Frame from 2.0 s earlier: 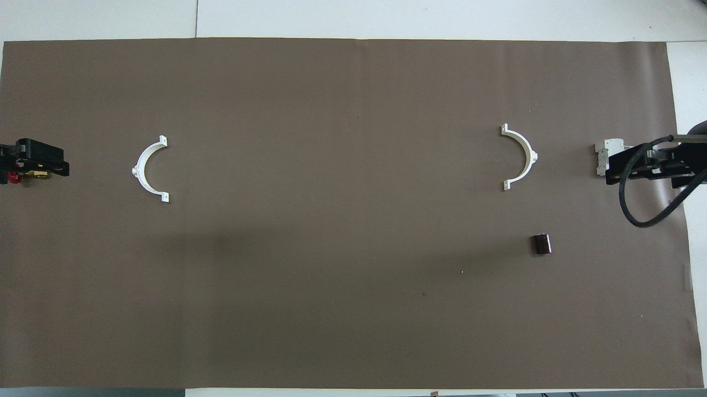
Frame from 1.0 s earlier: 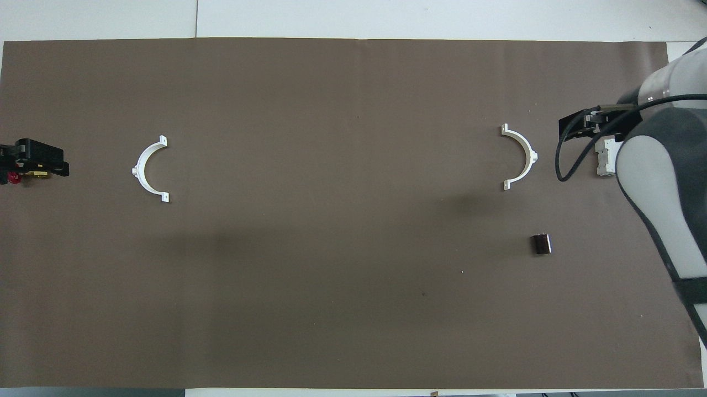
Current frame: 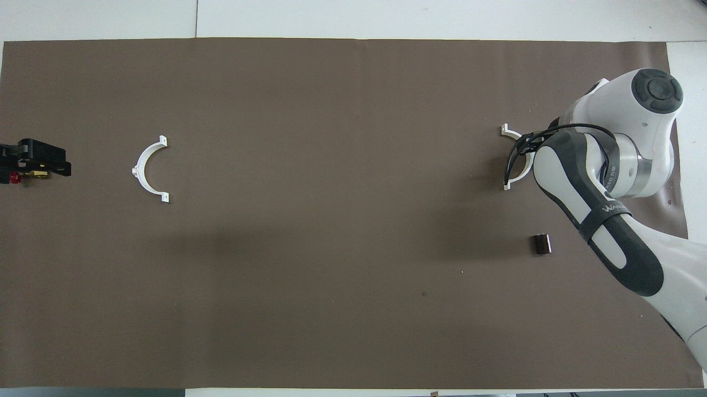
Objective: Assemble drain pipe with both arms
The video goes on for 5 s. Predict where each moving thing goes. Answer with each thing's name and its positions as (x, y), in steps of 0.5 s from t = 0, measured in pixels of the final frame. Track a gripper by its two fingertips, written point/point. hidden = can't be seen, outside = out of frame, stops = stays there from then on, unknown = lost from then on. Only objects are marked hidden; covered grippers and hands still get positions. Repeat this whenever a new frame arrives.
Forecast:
white half-ring pipe clamp: (519, 158) (519, 158) (518, 157) (475, 141) (385, 163) (353, 174) (341, 178) (340, 171) stops
white half-ring pipe clamp: (150, 169) (150, 169) (150, 169) (150, 169) (152, 167) (151, 165) (146, 159) (146, 151) (209, 154) (269, 159) (302, 165)
robot's left gripper: (62, 168)/(4, 176) (84, 156)/(30, 162) (130, 150)/(87, 156) (154, 161)/(115, 166) (146, 166)/(130, 168) (139, 164)/(131, 165) (133, 158)/(125, 159) (131, 150)/(121, 151) (192, 150)/(183, 151) (263, 159)/(254, 161) (290, 164)/(282, 165)
robot's right gripper: (550, 149)/(522, 151) (543, 151)/(519, 153) (535, 155)/(523, 156) (498, 136)/(489, 138) (374, 166)/(365, 167) (370, 170)/(362, 171) (358, 175)/(350, 176) (357, 168)/(348, 169) (389, 153)/(350, 157) (492, 136)/(442, 136) (626, 159)/(563, 158)

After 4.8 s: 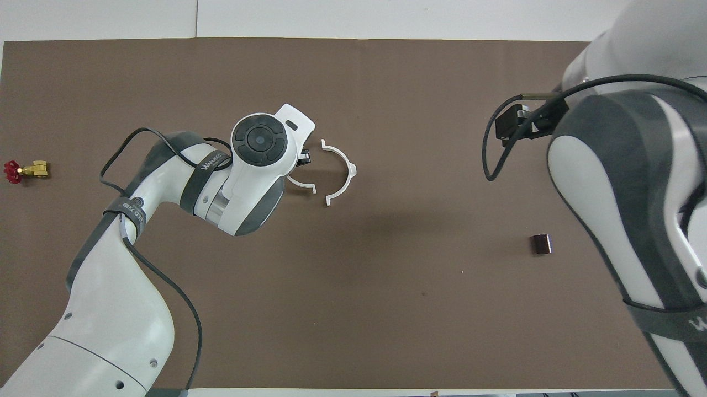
white half-ring pipe clamp: (298, 162) (305, 168) (306, 169) (308, 171) stops
robot's left gripper: (283, 162)/(274, 163) (293, 166)/(285, 167) (294, 166)/(286, 166) (296, 166)/(288, 167) (300, 173)/(291, 173) (301, 177)/(293, 178) (302, 177)/(293, 177) (302, 176)/(293, 176) (302, 176)/(294, 176) (302, 173)/(293, 173) (311, 172)/(286, 174)
robot's right gripper: (565, 142)/(508, 141) (648, 176)/(585, 178) (646, 191)/(586, 193) (648, 187)/(588, 187) (666, 185)/(606, 183) stops

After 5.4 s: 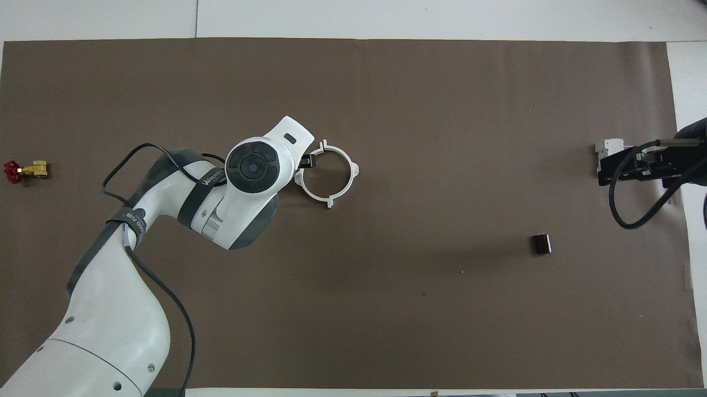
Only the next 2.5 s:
robot's left gripper: (299, 159)/(260, 163) (231, 155)/(188, 163) (142, 159)/(94, 165) (70, 163)/(14, 170) (46, 170)/outside (35, 173)/outside

